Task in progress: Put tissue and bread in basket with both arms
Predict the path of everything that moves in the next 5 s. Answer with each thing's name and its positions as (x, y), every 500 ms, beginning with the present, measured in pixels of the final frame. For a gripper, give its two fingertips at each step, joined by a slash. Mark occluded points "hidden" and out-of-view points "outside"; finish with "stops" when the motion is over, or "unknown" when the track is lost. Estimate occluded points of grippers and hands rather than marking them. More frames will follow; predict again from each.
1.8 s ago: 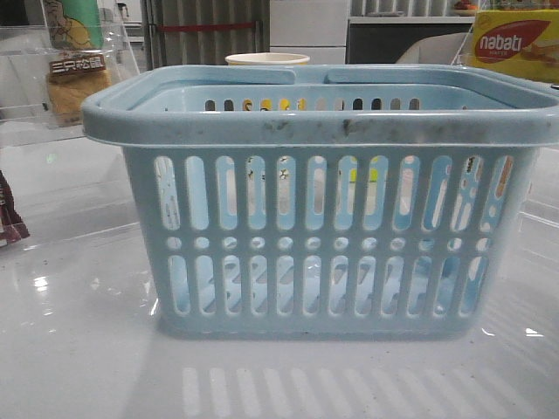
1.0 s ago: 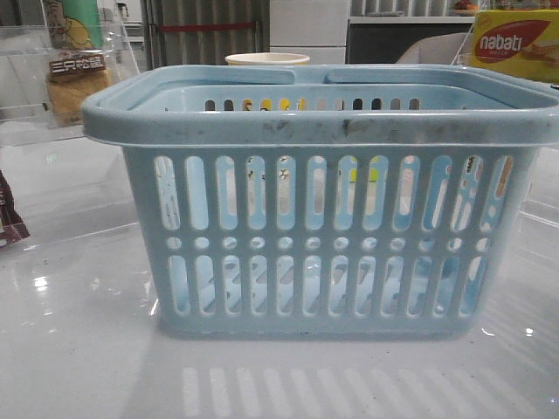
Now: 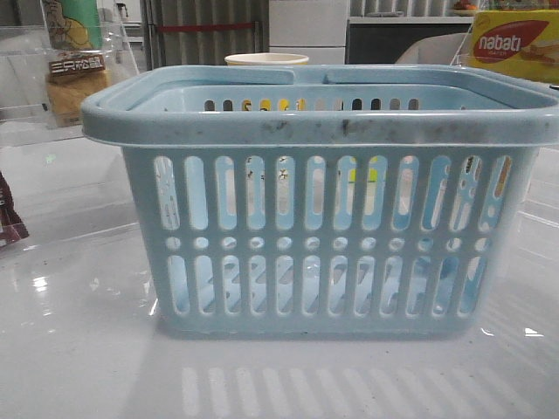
black tissue pack: hidden hidden (335, 86) (383, 264) (404, 272) stops
bread in clear wrapper: (79, 87) (79, 87) (79, 87) (79, 87) (79, 87) (79, 87) (79, 87) (79, 87) (79, 87) (79, 68) (80, 48)
left gripper: outside outside outside outside outside outside outside (59, 67)/(0, 54) (89, 89)/(26, 91) (84, 66)/(37, 69) (77, 40)/(47, 44)
right gripper: outside outside (309, 60)/(370, 72) (329, 4)/(383, 21) outside outside outside outside outside outside outside

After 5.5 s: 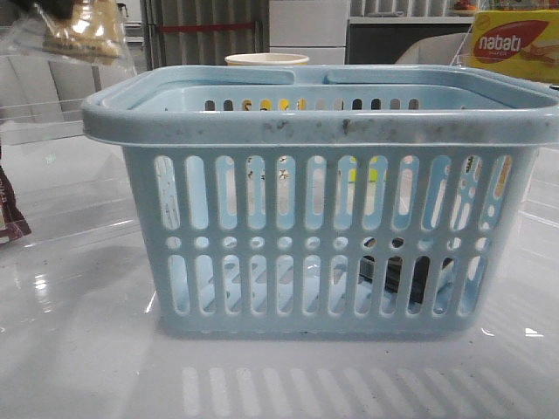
bread in clear wrapper: (80, 27) (174, 92) (267, 157) (272, 203) (258, 237) stops
left gripper: (70, 12)/(58, 17) (173, 47)/(161, 52) (275, 81)/(265, 88) outside outside outside outside outside outside outside outside

